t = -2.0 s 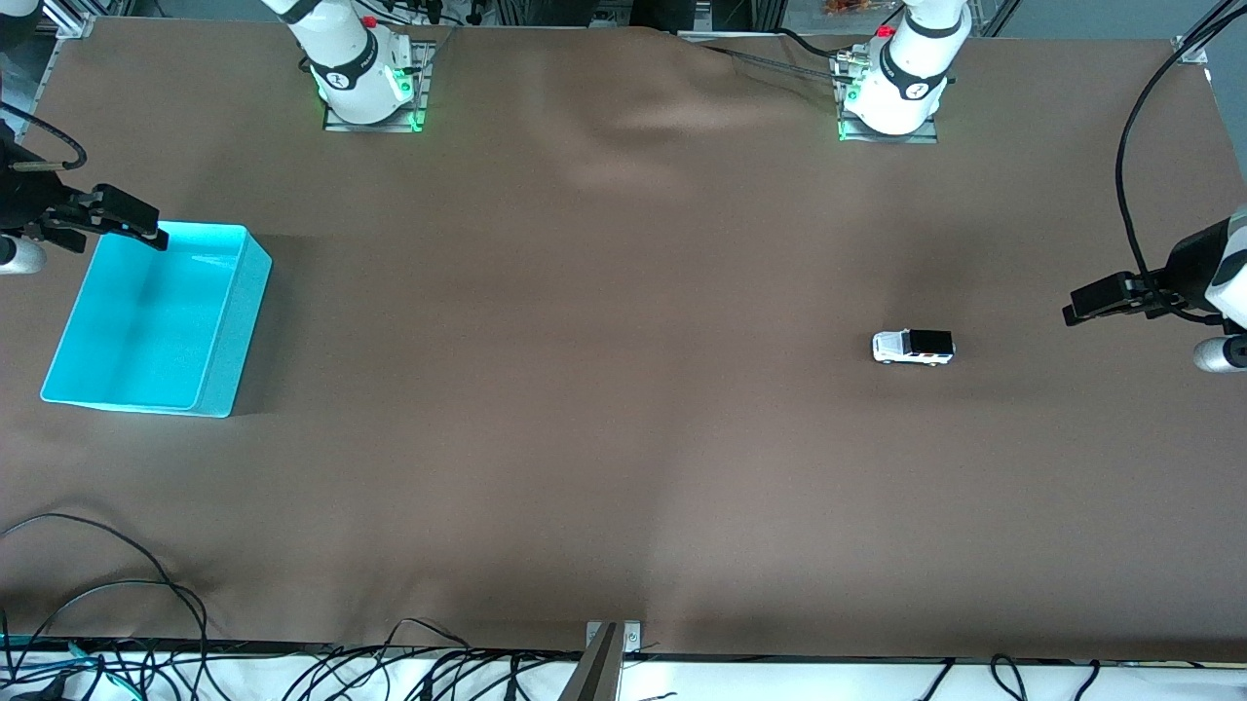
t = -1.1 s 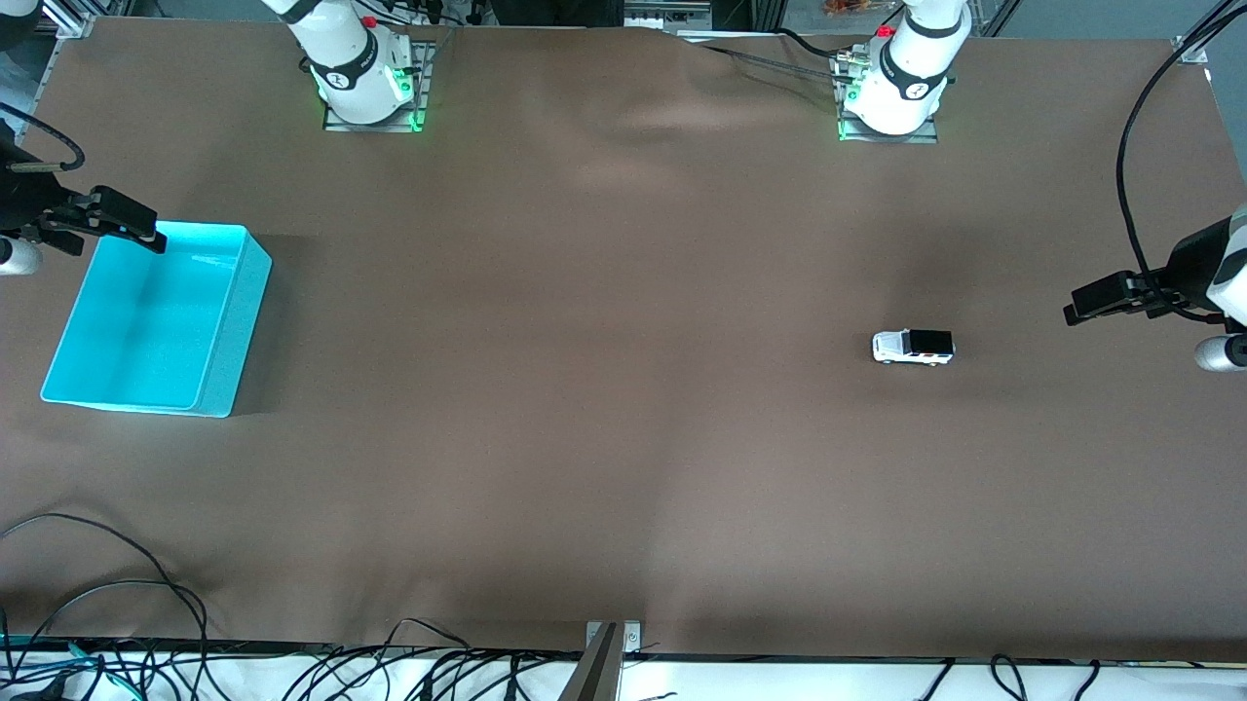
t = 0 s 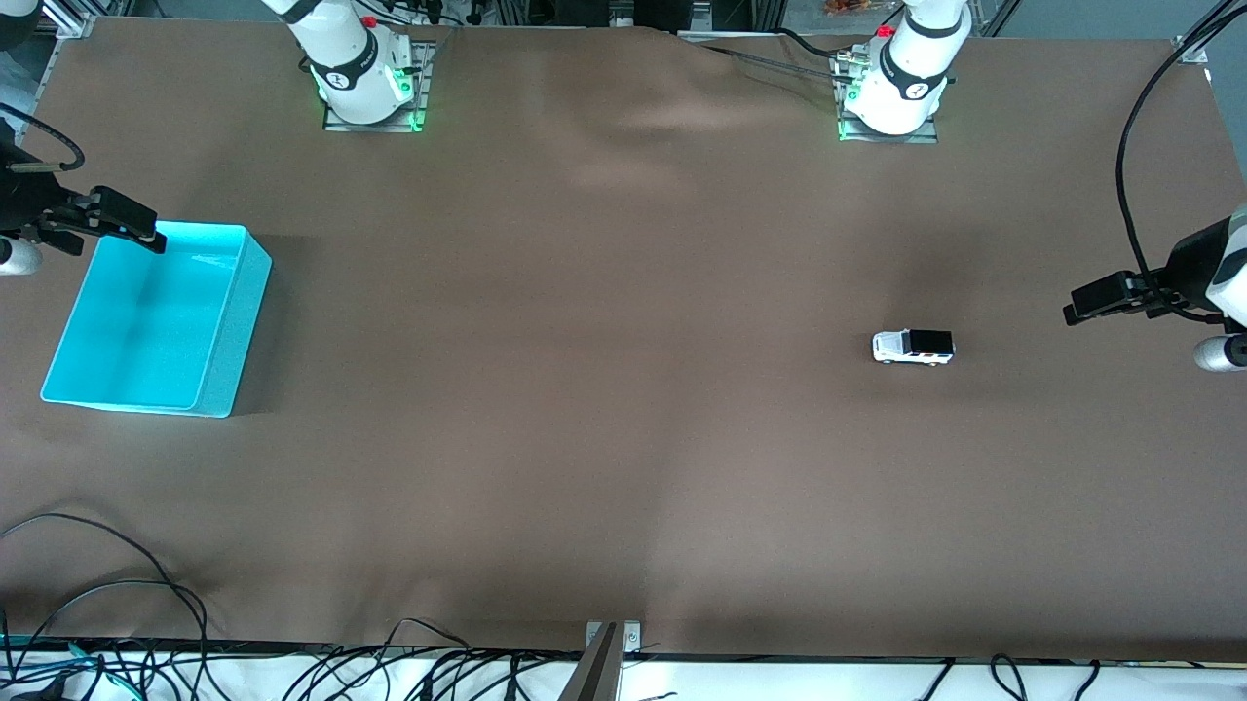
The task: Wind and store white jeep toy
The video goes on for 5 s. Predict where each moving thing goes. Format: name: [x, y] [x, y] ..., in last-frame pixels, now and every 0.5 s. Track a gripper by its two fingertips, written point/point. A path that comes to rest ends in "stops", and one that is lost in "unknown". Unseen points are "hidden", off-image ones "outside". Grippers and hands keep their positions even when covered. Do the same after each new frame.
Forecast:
robot's left gripper: [1069, 316]/[1144, 310] [1067, 316]/[1143, 310] [1067, 315]/[1142, 310] [1067, 315]/[1142, 310] [1066, 315]/[1141, 310] [1065, 315]/[1140, 310] [1064, 320]/[1139, 314] [1069, 319]/[1144, 309] [1069, 325]/[1133, 292] [1044, 347]/[1072, 284] [999, 369]/[999, 306]

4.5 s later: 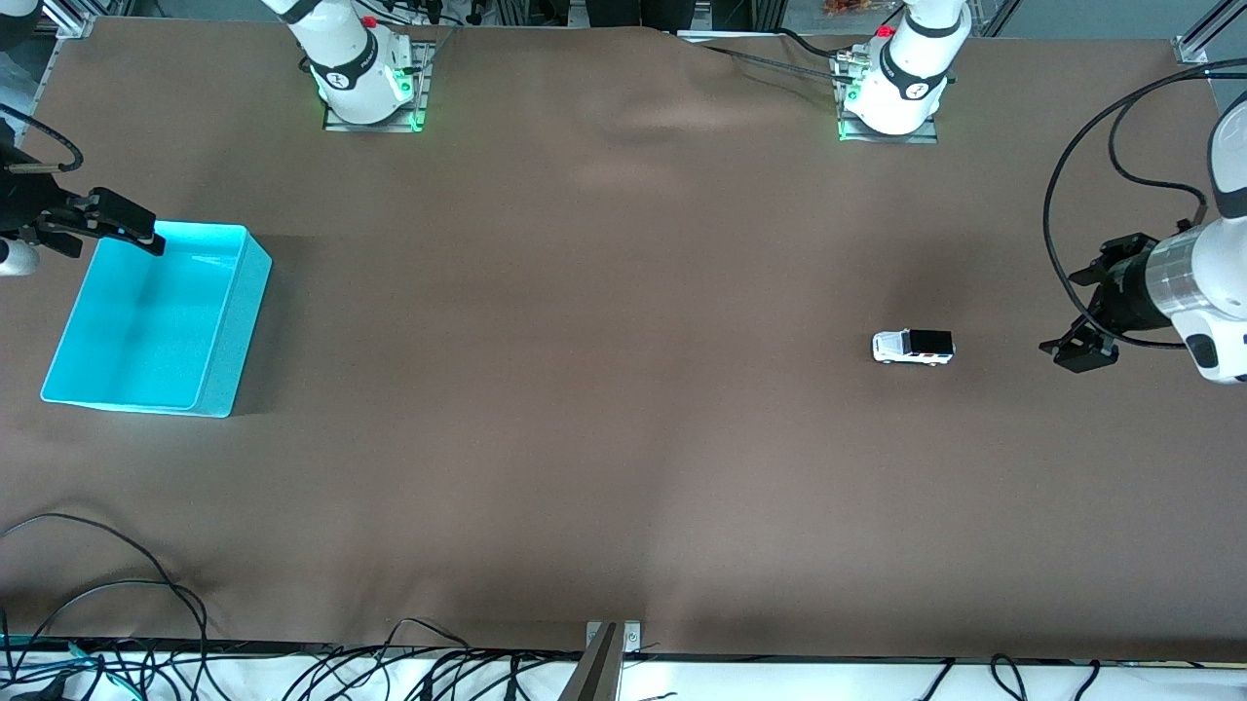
white jeep toy: [914, 347] [914, 347] [914, 347] [914, 347] [914, 347] [914, 348] [907, 352] [876, 346] [859, 344] [884, 349] [925, 353]
robot's left gripper: [1044, 347]/[1072, 284] [999, 369]/[999, 306] [951, 373]/[944, 318] [922, 364]/[915, 313] [928, 370]/[922, 321] [921, 364]/[916, 329] [920, 365]/[917, 340] [873, 356]/[872, 331] [861, 358]/[860, 333] [880, 361]/[878, 336] [925, 366]/[921, 341]

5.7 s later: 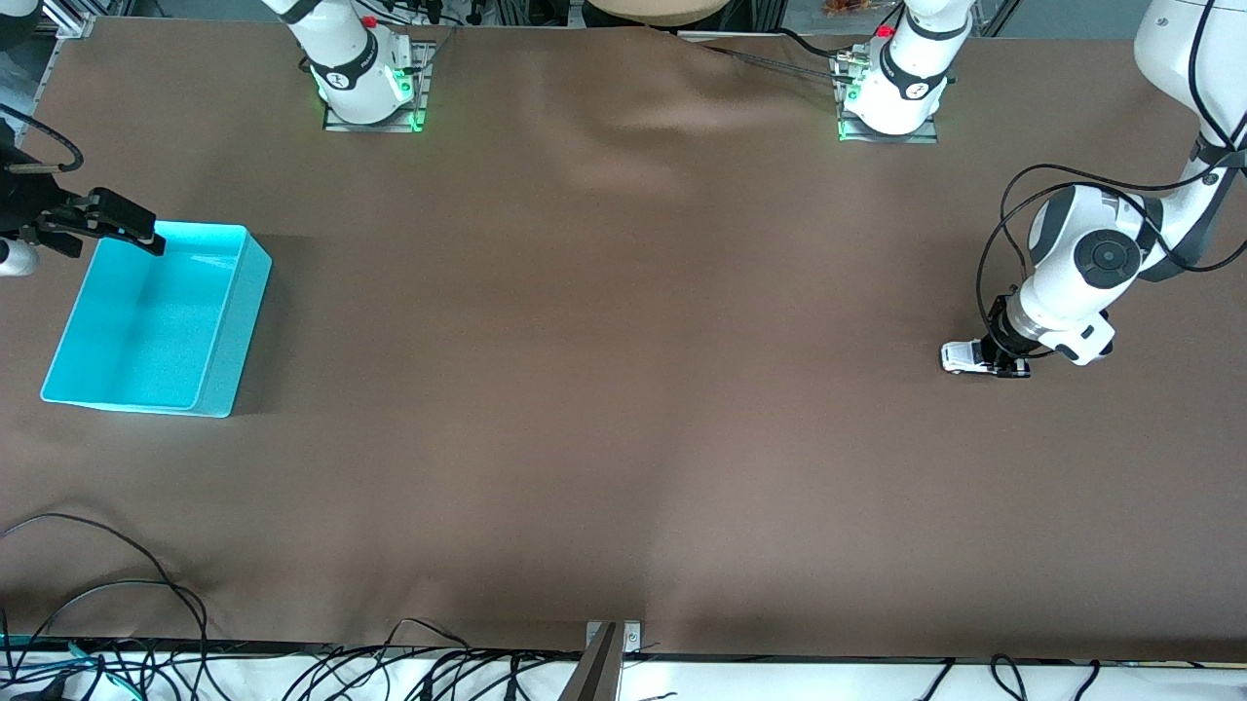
white jeep toy: [982, 358] [961, 354] [892, 352] [801, 350] [674, 347] [547, 343] [440, 340] [362, 339] [284, 337] stops
robot's left gripper: [991, 369]/[987, 344] [1007, 386]/[999, 341] [1042, 387]/[1040, 336] [1100, 397]/[1119, 342] [1139, 376]/[1197, 338] [1173, 357]/[1244, 334] [1151, 344]/[1223, 325] [1151, 336]/[1218, 317] [1142, 319]/[1205, 299] [1116, 296]/[1180, 275] [1104, 273]/[1170, 257]

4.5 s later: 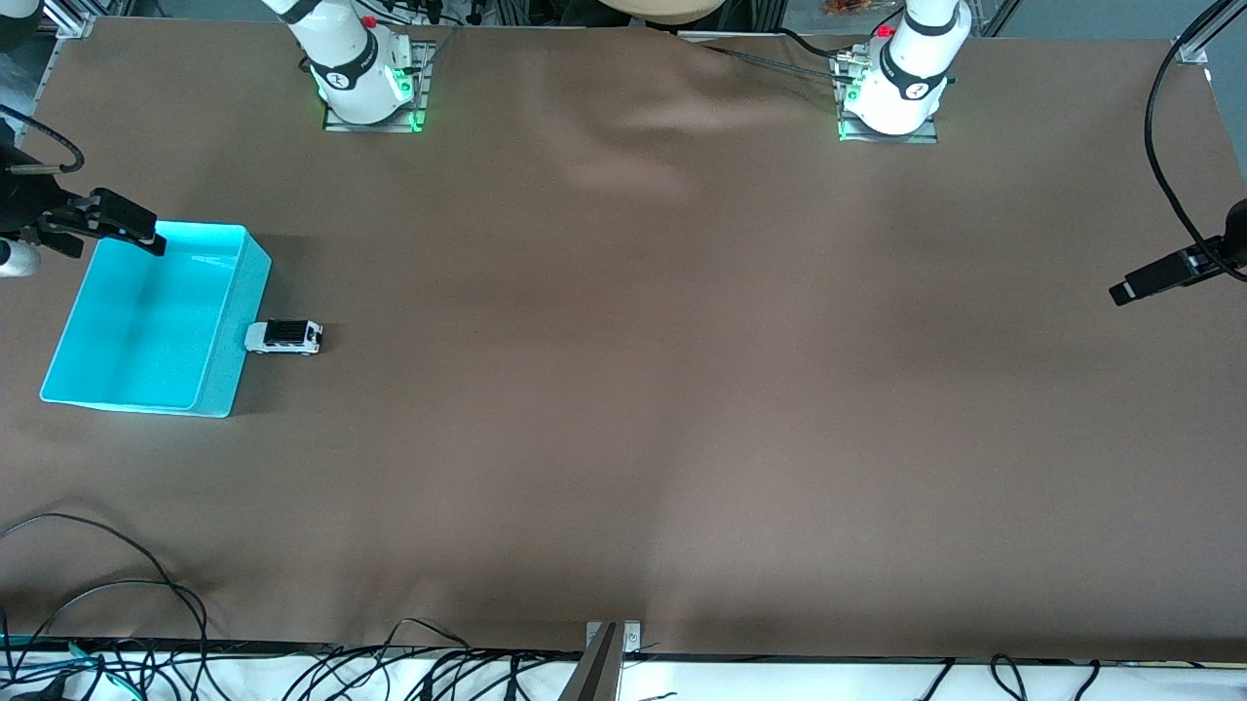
robot's left gripper: [1116, 296]/[1180, 275] [1104, 273]/[1170, 257] [1082, 279]/[1145, 267] [1031, 273]/[1097, 268] [1030, 279]/[1100, 274] [1018, 278]/[1089, 274] stops
robot's right gripper: [84, 250]/[159, 248] [84, 250]/[159, 248] [84, 250]/[159, 248] [83, 250]/[157, 248] [87, 250]/[160, 251] [90, 247]/[163, 249] [117, 253]/[186, 255] [164, 277]/[227, 279] [210, 291]/[267, 293] [237, 287]/[290, 290] [247, 288]/[293, 306]

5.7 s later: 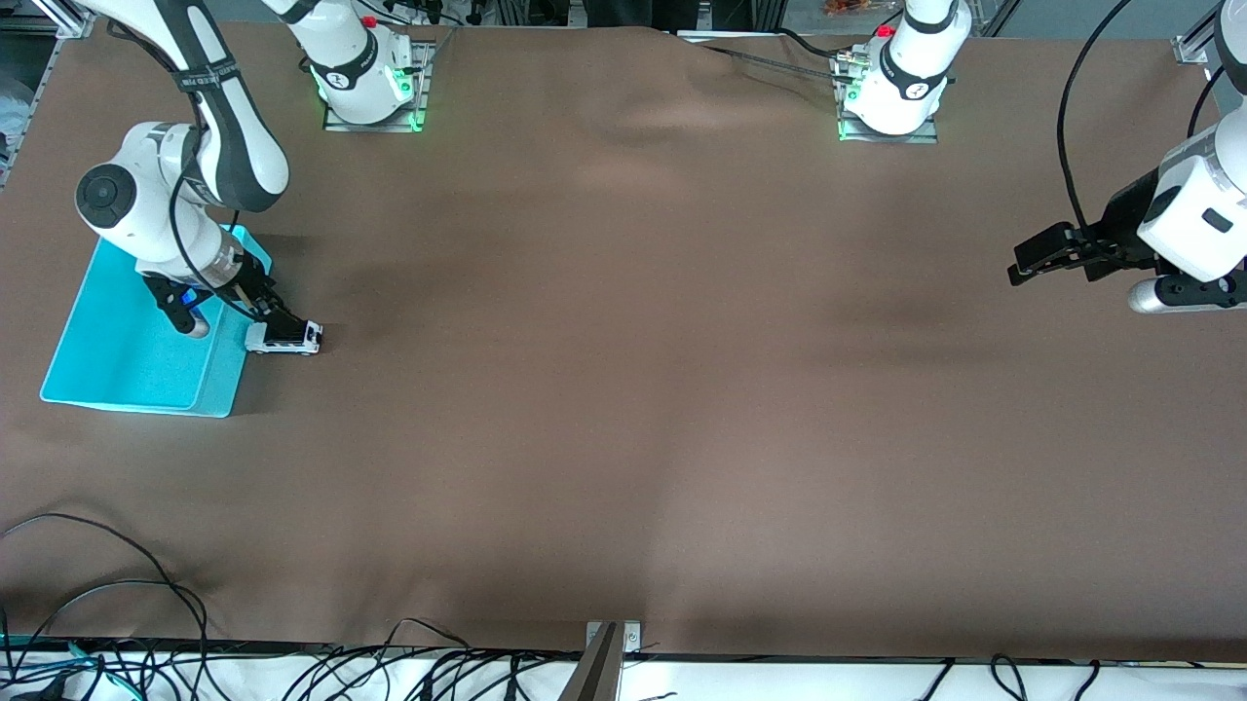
white jeep toy: [284, 337] [284, 337] [284, 337] [284, 337] [284, 335] [284, 329] [281, 333] [286, 319] [265, 290] [185, 280] [146, 298]
robot's right gripper: [271, 288]/[297, 324] [272, 297]/[285, 339] [279, 305]/[287, 347] [284, 307]/[292, 349] [279, 309]/[285, 348] [280, 320]/[284, 343] [276, 323]/[281, 347] [279, 310]/[291, 332] [249, 284]/[274, 298] [168, 277]/[196, 286] [132, 295]/[161, 302]

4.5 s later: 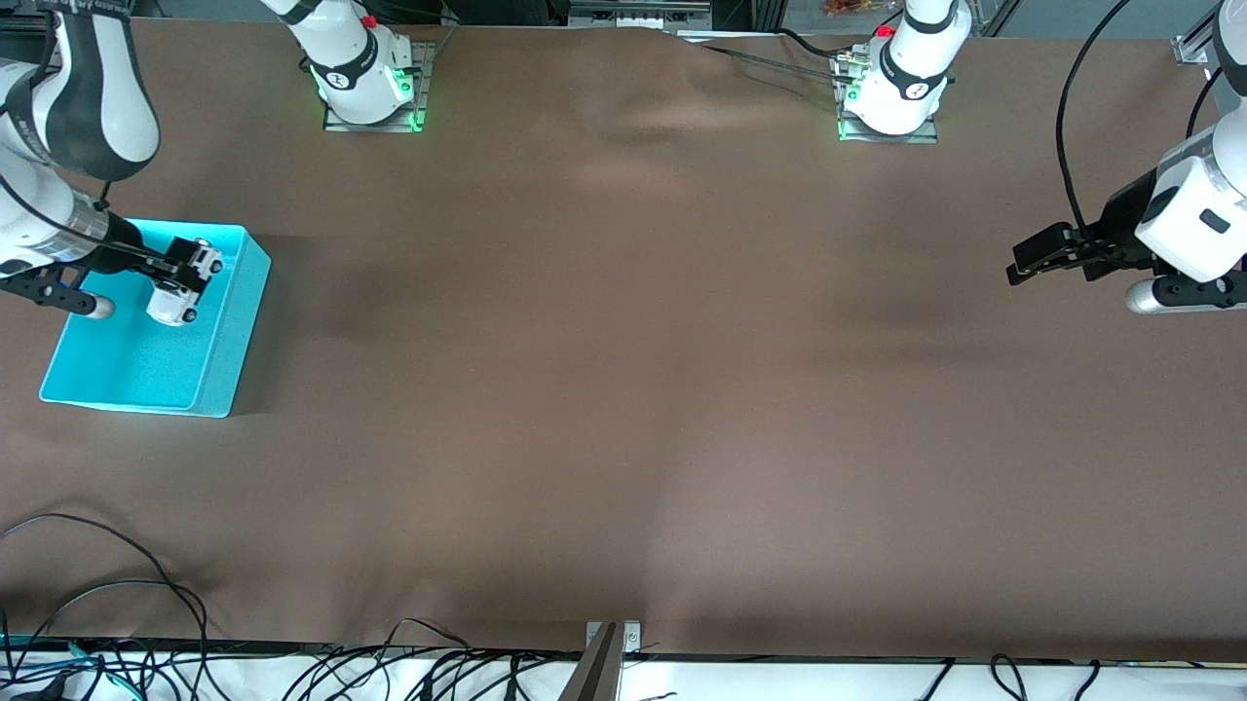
white jeep toy: [185, 280] [146, 298] [171, 304] stops
robot's right gripper: [168, 277]/[196, 286] [132, 295]/[161, 302] [159, 302]/[186, 308] [159, 300]/[186, 307] [155, 295]/[194, 306] [131, 284]/[181, 298] [102, 257]/[154, 273] [77, 220]/[132, 235] [98, 221]/[160, 229] [113, 214]/[178, 224] [171, 234]/[238, 247]

